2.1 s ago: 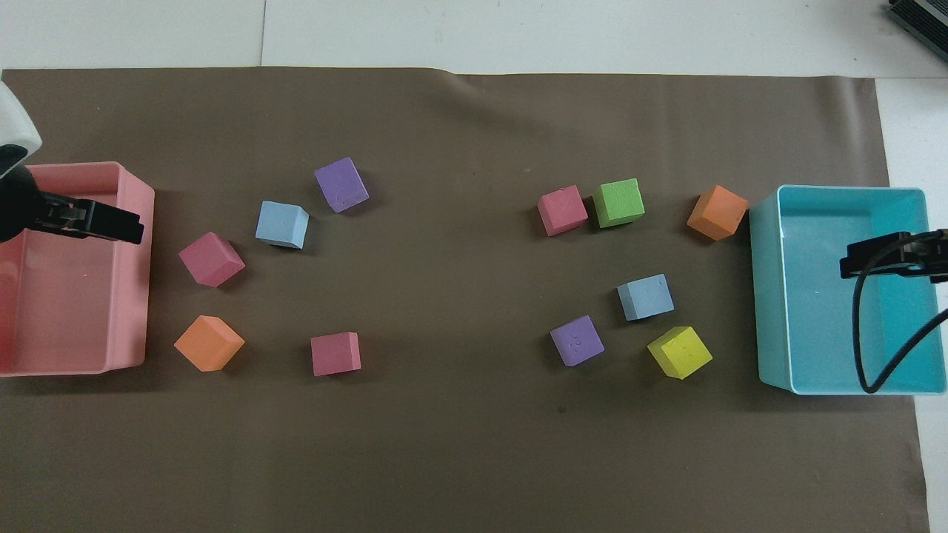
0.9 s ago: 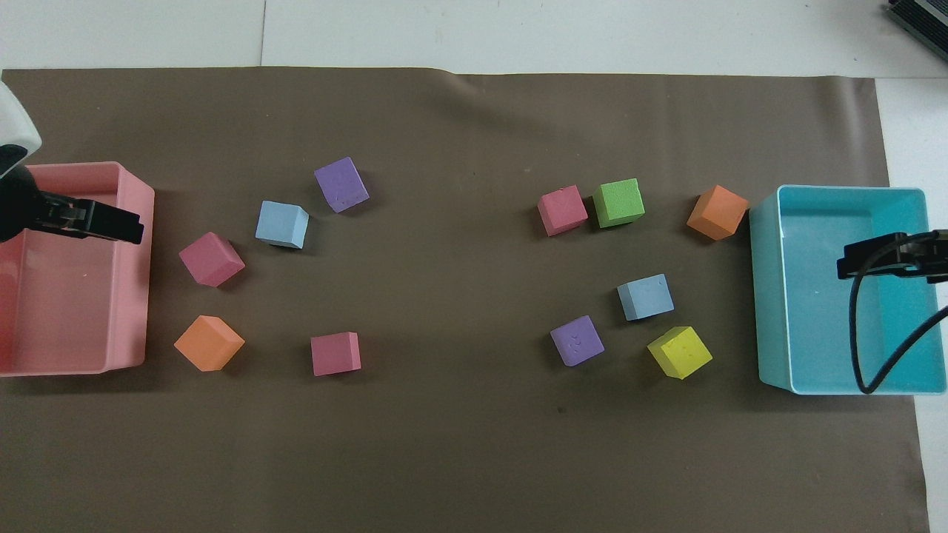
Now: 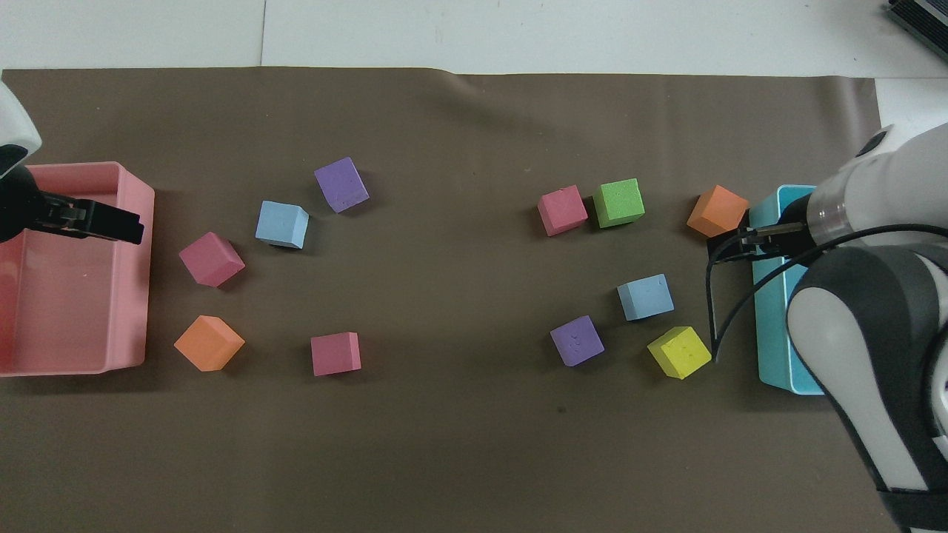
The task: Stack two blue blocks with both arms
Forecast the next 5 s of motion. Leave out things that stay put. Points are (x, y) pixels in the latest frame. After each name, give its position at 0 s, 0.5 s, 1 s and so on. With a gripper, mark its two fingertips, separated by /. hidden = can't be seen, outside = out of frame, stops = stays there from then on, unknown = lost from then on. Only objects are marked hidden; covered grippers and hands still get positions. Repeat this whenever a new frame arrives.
light blue block: (646, 298) (646, 298) (646, 298) (646, 298) (645, 297) (649, 291) (664, 271) (606, 264) (506, 279) hidden hidden
robot's right gripper: (783, 250)/(715, 255) (713, 252)/(655, 256) (685, 279)/(634, 281) (669, 288)/(619, 292) (662, 296)/(614, 304) (661, 293)/(629, 298) (677, 275)/(643, 279) (623, 267)/(586, 268) (518, 283)/(483, 282) (475, 292)/(441, 289) (483, 299)/(450, 296)

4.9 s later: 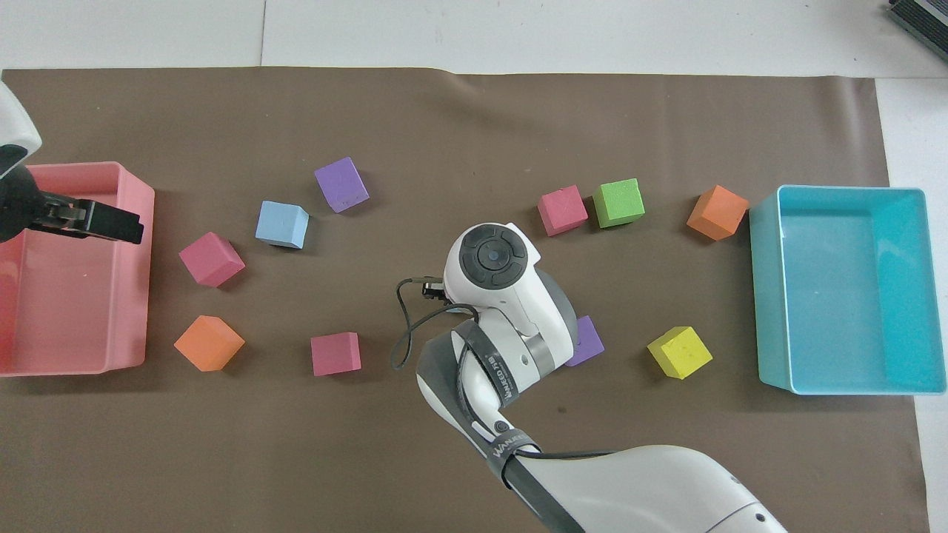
robot's left gripper: (132, 232)/(49, 221) (132, 232)/(49, 221) (130, 231)/(47, 221) (123, 232)/(39, 221) (123, 232)/(39, 221) (123, 232)/(39, 221) (126, 233)/(41, 222) (125, 244)/(40, 237) (125, 240)/(40, 238) (124, 223)/(38, 224) (181, 194)/(106, 194)
robot's right gripper: (482, 298)/(449, 295) (483, 305)/(450, 303) (494, 304)/(443, 302) (515, 277)/(461, 271) (615, 253)/(555, 247) (731, 244)/(669, 235) (844, 251)/(773, 238) (936, 255)/(851, 250) (933, 255)/(847, 253) (941, 260)/(853, 258) (946, 271)/(858, 269)

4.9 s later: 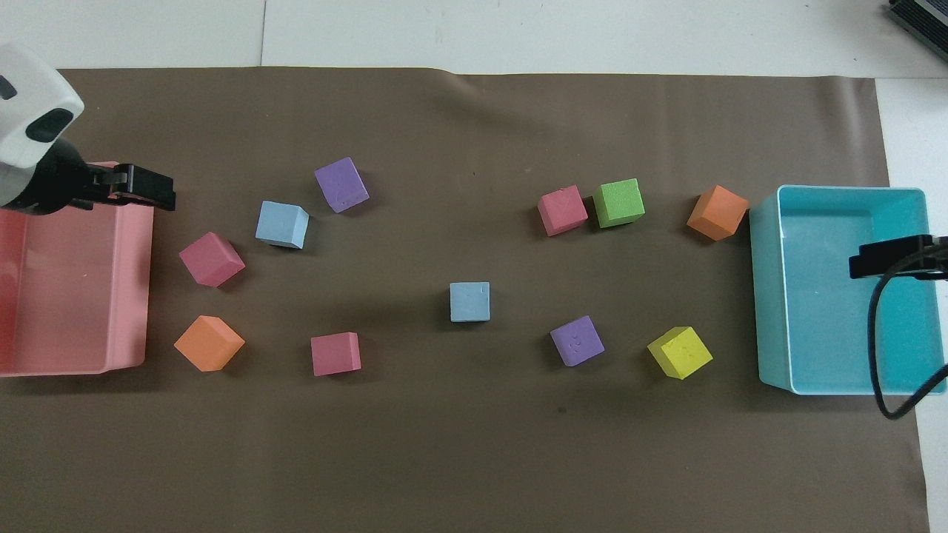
light blue block: (281, 225) (281, 225) (281, 225) (281, 225) (281, 225) (283, 226) (284, 227) (287, 228) (296, 229) (403, 265) hidden
robot's left gripper: (164, 199)/(86, 199) (246, 196)/(179, 192) (267, 201)/(202, 195) (277, 208)/(215, 203) (305, 222)/(250, 217) (310, 222)/(257, 217) (309, 228)/(257, 222) (300, 230)/(269, 226) (311, 233)/(276, 226) (428, 269)/(392, 266) (470, 279)/(434, 277)

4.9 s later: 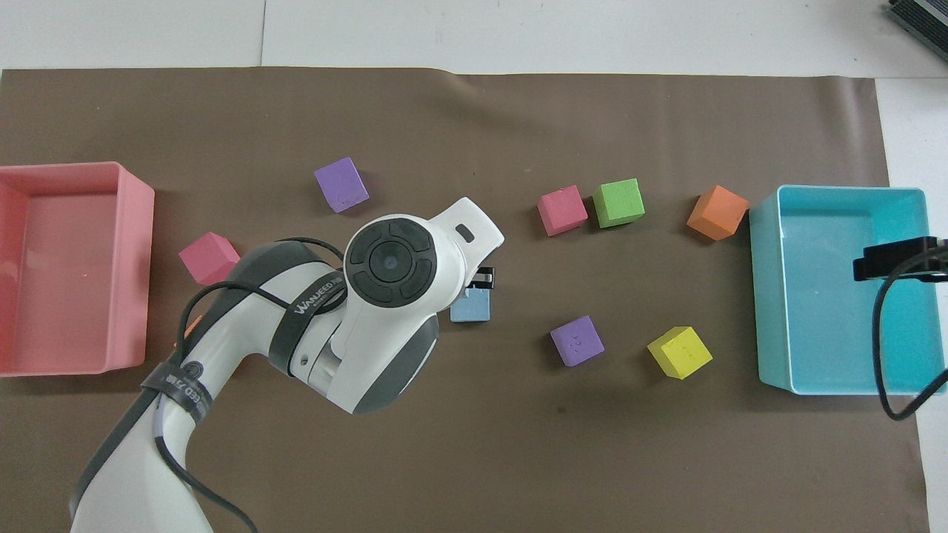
robot's left gripper: (465, 276)/(429, 274) (484, 290)/(450, 289) (491, 297)/(457, 297) (486, 301)/(452, 300) (485, 300)/(450, 300) (486, 298)/(451, 297) (486, 297)/(452, 298) (496, 294)/(438, 296) (466, 273)/(402, 277) (335, 290)/(267, 283) (221, 254)/(143, 241)

